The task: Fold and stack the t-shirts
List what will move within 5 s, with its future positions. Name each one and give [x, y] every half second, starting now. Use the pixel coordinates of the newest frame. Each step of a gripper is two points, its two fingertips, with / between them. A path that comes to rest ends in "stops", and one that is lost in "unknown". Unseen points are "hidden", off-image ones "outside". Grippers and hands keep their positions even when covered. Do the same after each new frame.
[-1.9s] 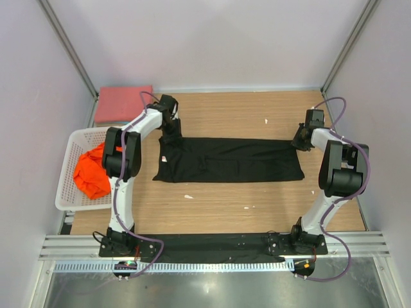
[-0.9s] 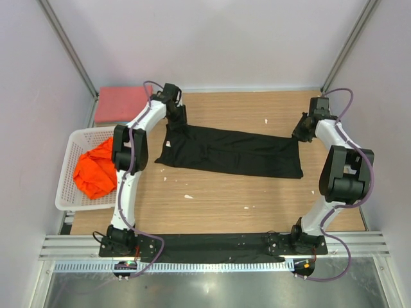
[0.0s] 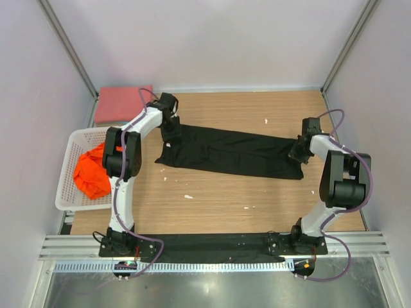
black t-shirt: [229, 151] [229, 151] [229, 151] [230, 152] [231, 152] [231, 153] [231, 153] [231, 152] [233, 149] [244, 141] [244, 141]
robot's left gripper: [174, 143]/[180, 142] [174, 143]/[180, 142] [175, 132]/[182, 130] [174, 144]/[181, 143] [174, 144]/[181, 143] [177, 142]/[184, 140] [177, 139]/[184, 138] [186, 144]/[191, 142] [190, 143]/[194, 142] [205, 120]/[210, 118] [221, 121]/[226, 119]
robot's right gripper: [292, 162]/[292, 162] [295, 156]/[296, 157] [290, 151]/[295, 155] [295, 154]/[295, 154] [296, 159]/[299, 160] [298, 148]/[300, 150] [291, 160]/[292, 161] [294, 150]/[301, 155] [295, 134]/[303, 141] [290, 124]/[298, 131] [292, 127]/[301, 134]

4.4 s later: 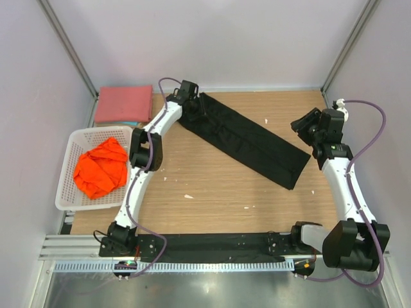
black t-shirt: [244, 141] [244, 141] [244, 141] [235, 147] [221, 158] [214, 159] [209, 160] stops
robot's left gripper: [203, 120]/[208, 119] [213, 119]/[218, 117] [248, 153]/[253, 152] [243, 160]/[248, 159] [205, 170]/[210, 169] [188, 169]/[196, 169] [187, 196]/[196, 195] [193, 212]/[203, 211] [192, 216]/[200, 215] [190, 216]/[190, 216] [191, 214]/[199, 213]
robot's right gripper: [292, 124]/[300, 131] [291, 127]/[299, 134] [293, 130]/[302, 137] [292, 133]/[301, 139] [278, 149]/[288, 154] [250, 179]/[259, 181] [240, 196]/[249, 198] [237, 204]/[245, 205] [239, 207]/[246, 207] [244, 205]/[245, 205] [246, 208]/[247, 209]

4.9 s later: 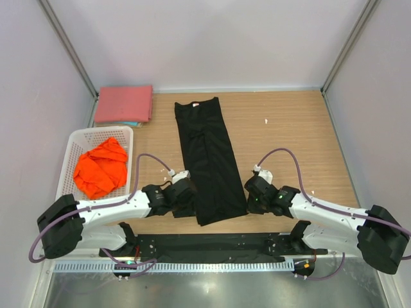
black t-shirt: [210, 161] [210, 161] [207, 163] [206, 163] [206, 164] [205, 164] [205, 164] [205, 165] [205, 165] [205, 164] [203, 155]
robot's left gripper: [190, 214]/[198, 213] [199, 216]/[199, 216] [190, 217]/[190, 217] [189, 218]/[189, 218] [185, 218]/[185, 218] [178, 219]/[186, 219] [185, 223]/[191, 222] [184, 224]/[185, 224] [183, 225]/[184, 224] [184, 221]/[184, 221] [183, 196]/[183, 196]
robot's right gripper: [246, 209]/[247, 209] [247, 209]/[250, 209] [240, 210]/[246, 210] [236, 214]/[240, 214] [239, 213]/[239, 213] [234, 214]/[240, 214] [234, 217]/[239, 218] [236, 218]/[236, 218] [236, 219]/[236, 219] [236, 217]/[236, 217] [230, 192]/[230, 192]

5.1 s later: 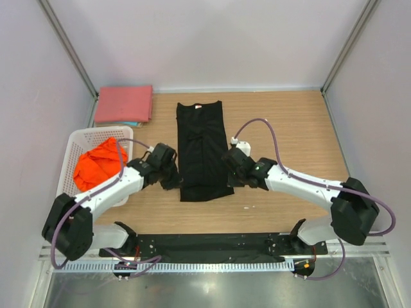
black t-shirt: [203, 152] [203, 142] [204, 137] [204, 137] [204, 137] [204, 137] [204, 137] [204, 137] [204, 137] [205, 138] [208, 141]
robot's left gripper: [183, 185]/[183, 185] [180, 146]/[180, 146] [182, 139]/[182, 139] [180, 137]/[182, 136] [177, 141]/[180, 140] [183, 145]/[184, 144] [185, 128]/[186, 128] [179, 134]/[181, 133] [177, 165]/[182, 163] [180, 173]/[184, 171] [180, 176]/[184, 174]
robot's right gripper: [230, 181]/[230, 181] [226, 145]/[227, 145] [224, 131]/[225, 131] [221, 129]/[223, 129] [223, 132]/[227, 133] [225, 136]/[226, 136] [222, 129]/[223, 129] [225, 135]/[230, 136] [230, 158]/[236, 158] [236, 168]/[236, 168] [238, 172]/[238, 172]

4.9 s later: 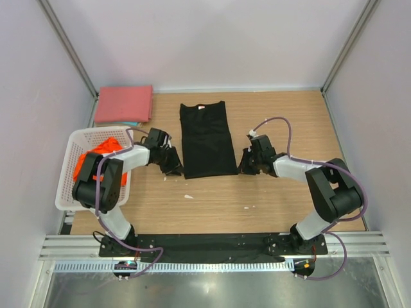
black t-shirt: [207, 141] [210, 145] [212, 149] [214, 151] [215, 152] [216, 154] [216, 154] [217, 155] [218, 156] stops
robot's left gripper: [182, 174]/[185, 172] [179, 183]/[184, 180] [184, 185]/[188, 182] [186, 184]/[186, 184] [184, 186]/[186, 185] [185, 191]/[191, 187] [188, 190]/[192, 188] [186, 190]/[190, 187] [190, 191]/[190, 191] [187, 191]/[192, 188] [189, 195]/[193, 193]
robot's right gripper: [238, 172]/[238, 172] [239, 178]/[239, 178] [239, 186]/[239, 186] [242, 188]/[242, 188] [242, 190]/[242, 190] [242, 192]/[242, 192] [242, 192]/[242, 192] [243, 194]/[243, 194] [245, 195]/[245, 195] stops

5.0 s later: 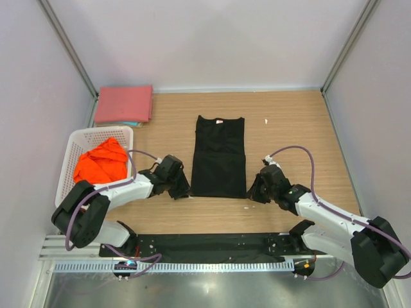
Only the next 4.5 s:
black t-shirt: [220, 158] [220, 158] [220, 158] [221, 156] [220, 145] [222, 136] [221, 127] [220, 121] [220, 121] [221, 125]
robot's left gripper: [189, 195]/[193, 193] [193, 194]/[193, 194] [196, 191]/[196, 191] [198, 182]/[198, 182] [199, 148]/[199, 148] [207, 112]/[207, 112] [211, 102]/[211, 102] [192, 103]/[196, 101] [197, 126]/[202, 124] [199, 132]/[199, 132]
robot's right gripper: [246, 196]/[246, 196] [246, 196]/[246, 196] [248, 195]/[248, 195] [249, 188]/[249, 188] [246, 154]/[246, 154] [251, 124]/[251, 124] [247, 114]/[247, 114] [244, 109]/[252, 112] [239, 134]/[246, 136] [240, 141]/[240, 141]

